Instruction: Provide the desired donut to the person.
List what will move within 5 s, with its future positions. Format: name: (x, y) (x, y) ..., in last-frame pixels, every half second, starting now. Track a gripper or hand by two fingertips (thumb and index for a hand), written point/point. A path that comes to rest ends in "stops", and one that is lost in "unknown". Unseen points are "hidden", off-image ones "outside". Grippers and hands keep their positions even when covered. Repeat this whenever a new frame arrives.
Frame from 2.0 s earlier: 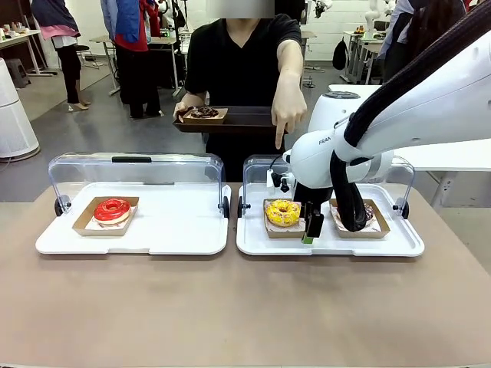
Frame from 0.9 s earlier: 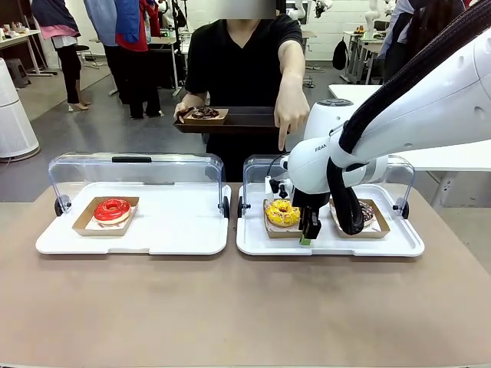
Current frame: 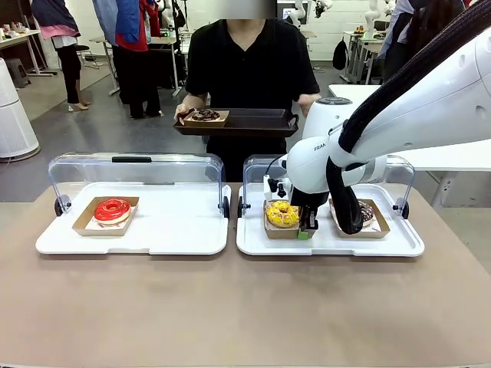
yellow donut in paper box: (286, 219) (294, 209) (302, 199) (302, 149) (302, 131) (302, 132) (302, 132) (296, 129) (285, 125) (274, 121) (269, 126)
dark serving tray: (236, 122) (236, 122) (236, 122) (238, 122) (236, 131) (233, 138) (232, 139) (232, 138) stops
chocolate donut in paper box: (206, 117) (207, 118) (207, 118) (201, 118) (196, 128) (192, 136) (191, 136) (192, 135) stops
hand on the left: (184, 110)/(182, 123) (185, 109)/(182, 123) (185, 109)/(182, 123) (179, 105)/(174, 122) (168, 113)/(166, 132) (162, 120)/(161, 139) (161, 120)/(160, 140) (161, 120)/(161, 139) (162, 119)/(161, 137) stops
hand on the right: (301, 104)/(304, 118) (296, 105)/(299, 120) (292, 106)/(295, 121) (297, 109)/(301, 124) (304, 114)/(307, 131) (305, 118)/(307, 137) stops
robot's right gripper: (301, 237)/(301, 238) (310, 227)/(310, 228) (321, 214)/(321, 215) (322, 158)/(322, 158) (320, 145)/(320, 145) (322, 145)/(322, 145) (322, 145)/(322, 145) (321, 144)/(321, 144) (289, 108)/(289, 109) (287, 120)/(287, 121) (280, 130)/(280, 131)

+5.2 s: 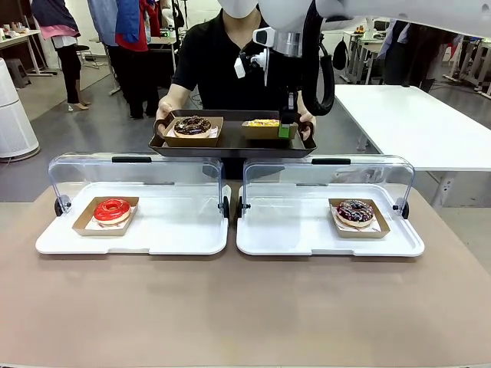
yellow donut in paper box: (269, 130) (271, 135) (271, 136) (271, 136) (271, 132) (275, 125) (292, 114) (331, 103) (361, 97) (389, 100) (400, 109)
dark serving tray: (233, 134) (233, 136) (232, 136) (232, 136) (232, 133) (238, 126) (259, 116) (305, 108) (350, 105) (386, 111) (397, 120)
chocolate donut in paper box: (193, 131) (193, 134) (192, 134) (192, 135) (193, 130) (201, 122) (226, 112) (282, 107) (343, 108) (398, 117) (415, 126)
hand on the left: (163, 117)/(162, 134) (163, 118)/(161, 136) (161, 119)/(161, 137) (162, 120)/(162, 138) (163, 116)/(161, 134) (174, 108)/(171, 126) (203, 99)/(199, 117) (256, 99)/(260, 117) (321, 108)/(329, 120) (386, 123)/(390, 131) (410, 133)/(414, 139)
hand on the right: (305, 118)/(306, 137) (303, 121)/(305, 139) (303, 121)/(303, 139) (304, 120)/(303, 139) (302, 117)/(303, 136) (302, 113)/(304, 129) (312, 104)/(316, 116) (330, 93)/(337, 98) (339, 90)/(345, 94) (361, 90)/(356, 97) (371, 100)/(367, 106)
robot's right gripper: (282, 135)/(282, 136) (284, 133)/(286, 147) (284, 130)/(286, 145) (284, 129)/(287, 145) (319, 131)/(329, 148) (392, 167)/(407, 191) (391, 167)/(405, 191) (391, 167)/(405, 191) (390, 166)/(405, 188) (415, 144)/(434, 158) (436, 132)/(460, 139)

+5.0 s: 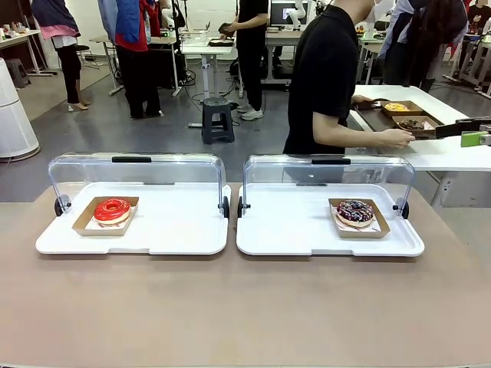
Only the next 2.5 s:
yellow donut in paper box: (400, 109) (414, 115) (414, 119) stops
dark serving tray: (397, 120) (415, 127) (415, 130) stops
chocolate donut in paper box: (415, 126) (431, 133) stops
hand on the left: (410, 133)/(414, 139) (430, 143)/(433, 149) stops
hand on the right: (371, 100)/(367, 106) (387, 107)/(381, 113) (387, 111)/(381, 116) stops
robot's right gripper: (436, 132)/(460, 139) (454, 135)/(475, 146) stops

